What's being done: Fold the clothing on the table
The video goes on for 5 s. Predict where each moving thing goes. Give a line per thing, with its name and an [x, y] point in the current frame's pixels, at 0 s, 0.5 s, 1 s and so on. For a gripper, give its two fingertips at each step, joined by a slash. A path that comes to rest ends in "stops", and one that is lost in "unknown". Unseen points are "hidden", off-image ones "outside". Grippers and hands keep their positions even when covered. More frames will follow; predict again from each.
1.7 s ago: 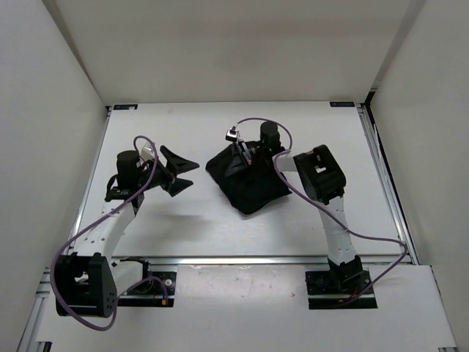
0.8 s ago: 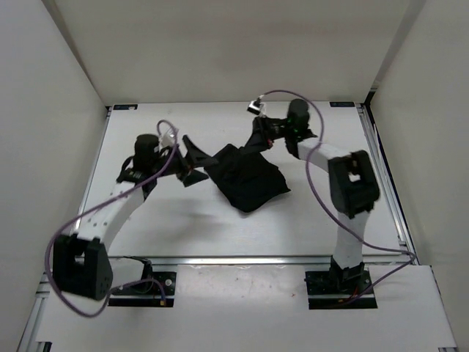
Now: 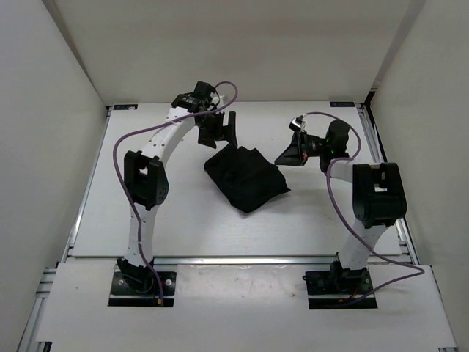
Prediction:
black folded garment: [246, 177] [246, 177] [246, 177] [246, 177] [245, 177] [245, 177] [245, 177] [245, 177] [245, 177] [240, 176] [234, 176]
robot's left gripper: [217, 147]/[237, 146] [212, 152]/[232, 155] [216, 165]/[235, 168] [200, 170]/[220, 172] [203, 165]/[220, 161] [206, 147]/[222, 142] [211, 168]/[227, 166] [201, 169]/[212, 167] [212, 169]/[216, 168] [206, 171]/[206, 171] [186, 173]/[203, 164]
robot's right gripper: [274, 161]/[274, 161] [282, 158]/[282, 158] [285, 158]/[285, 158] [285, 159]/[285, 159] [285, 160]/[285, 160] [285, 162]/[285, 162] [287, 161]/[287, 161] stops

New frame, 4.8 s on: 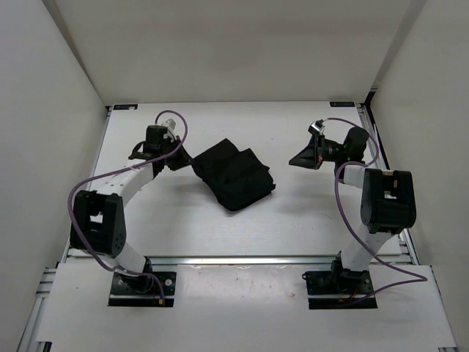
robot's left gripper: [194, 162]/[194, 162] [188, 154]/[207, 146] [222, 157]/[235, 150] [223, 165]/[237, 160] [218, 133]/[226, 128] [221, 166]/[221, 166] [223, 182]/[223, 182] [208, 156]/[220, 147] [178, 166]/[196, 158] [155, 192]/[176, 185] [176, 227]/[198, 224]
robot's right gripper: [289, 161]/[289, 161] [289, 162]/[289, 162] [289, 162]/[289, 162] [283, 168]/[283, 168] [282, 170]/[282, 170] [283, 170]/[283, 170] [287, 170]/[287, 170] [290, 168]/[290, 168] [293, 166]/[293, 166] [292, 181]/[292, 181] [299, 187]/[299, 187]

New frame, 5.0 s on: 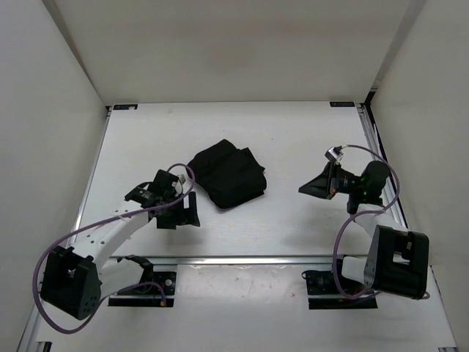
black folded garment: [227, 174] [227, 174] [227, 174] [228, 174] [235, 175] [249, 176] [253, 172] stops
robot's left gripper: [176, 227]/[198, 224] [189, 208]/[204, 205] [206, 207]/[212, 203] [211, 198]/[219, 191] [224, 197]/[224, 197] [262, 201]/[275, 189] [234, 153]/[247, 144] [228, 160]/[246, 153] [194, 154]/[216, 151] [168, 162]/[193, 157] unknown
robot's right gripper: [299, 187]/[299, 187] [300, 189]/[300, 189] [299, 189]/[299, 189] [299, 189]/[299, 189] [299, 190]/[299, 190] [300, 189]/[300, 189] [303, 188]/[303, 188] [315, 162]/[315, 162] [323, 153]/[323, 153] [320, 164]/[320, 164] unknown

